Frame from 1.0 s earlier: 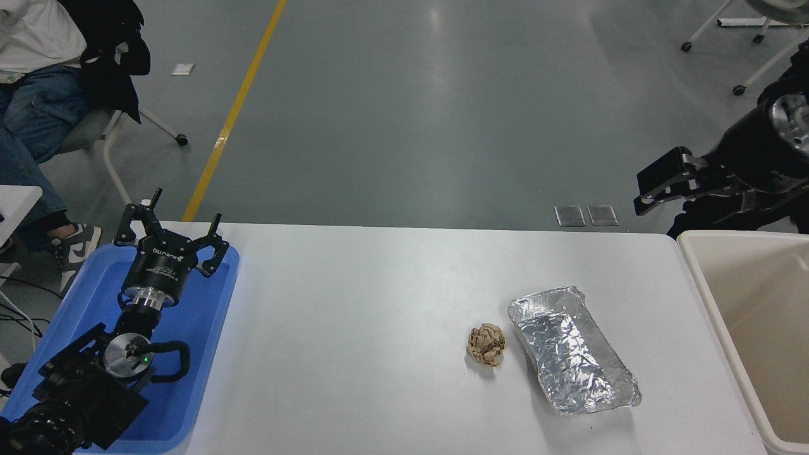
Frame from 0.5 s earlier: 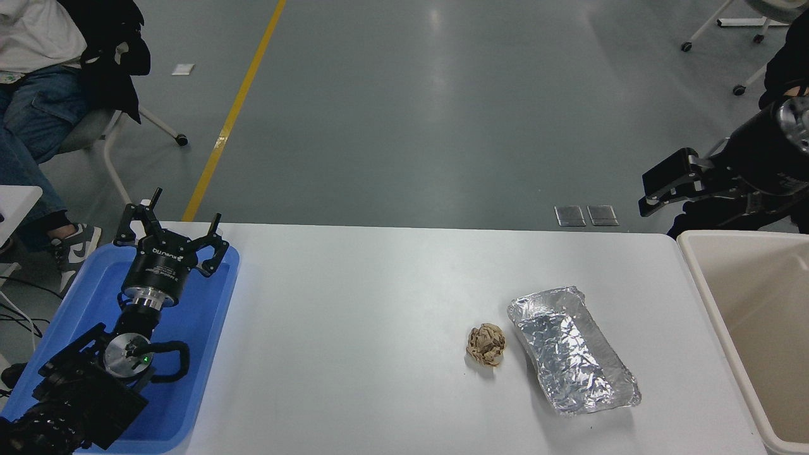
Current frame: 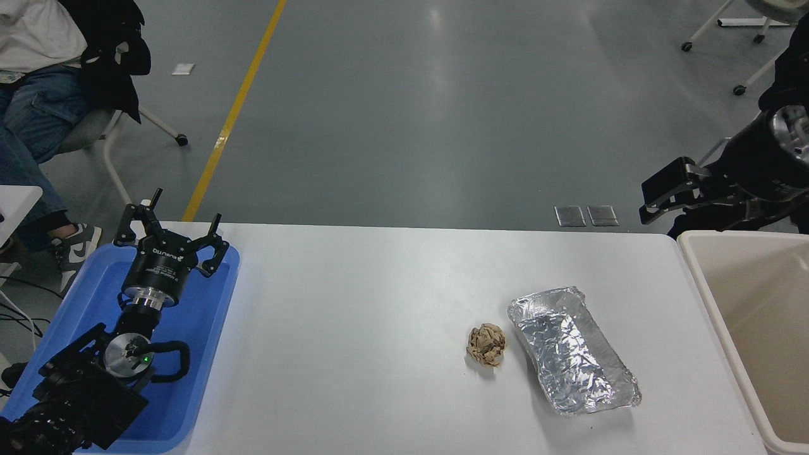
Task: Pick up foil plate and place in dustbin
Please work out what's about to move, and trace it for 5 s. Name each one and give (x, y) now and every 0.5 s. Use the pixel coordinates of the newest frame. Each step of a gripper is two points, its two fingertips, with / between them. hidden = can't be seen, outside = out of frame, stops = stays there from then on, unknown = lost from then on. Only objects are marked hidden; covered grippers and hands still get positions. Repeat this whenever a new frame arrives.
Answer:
silver foil tray: (573, 351) (573, 351) (573, 351) (573, 351) (573, 351) (573, 351) (573, 351) (573, 351) (573, 351) (576, 348) (584, 330)
robot's right gripper: (648, 215)/(717, 223) (654, 218)/(723, 226) (674, 213)/(743, 228) (690, 219)/(761, 236) (679, 231)/(749, 248) (681, 262)/(749, 274) (643, 295)/(701, 290) (606, 321)/(658, 318) (588, 337)/(636, 335) (612, 345)/(612, 345) (610, 336)/(610, 336)

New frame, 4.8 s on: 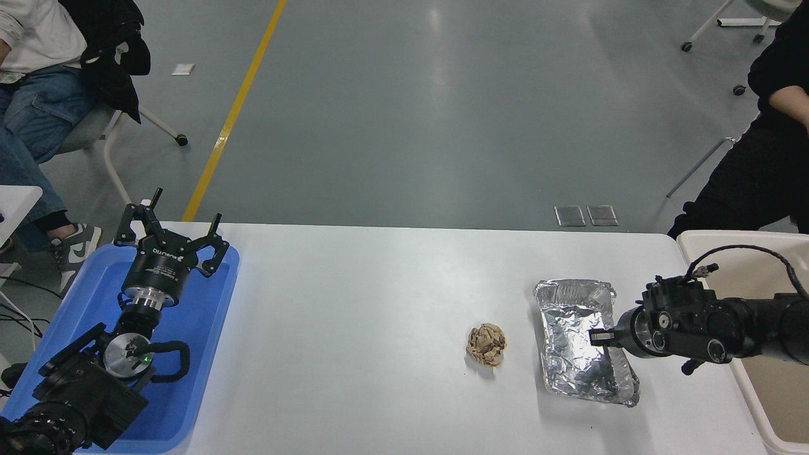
silver foil tray: (583, 344) (588, 304) (625, 223) (660, 182) (710, 163) (774, 188) (808, 237) (808, 285) (808, 307) hidden hidden
robot's right gripper: (612, 342)/(612, 342) (616, 307)/(616, 307) (666, 212)/(666, 212) (710, 152)/(710, 152) (736, 154)/(736, 154) outside outside outside outside outside (754, 139)/outside

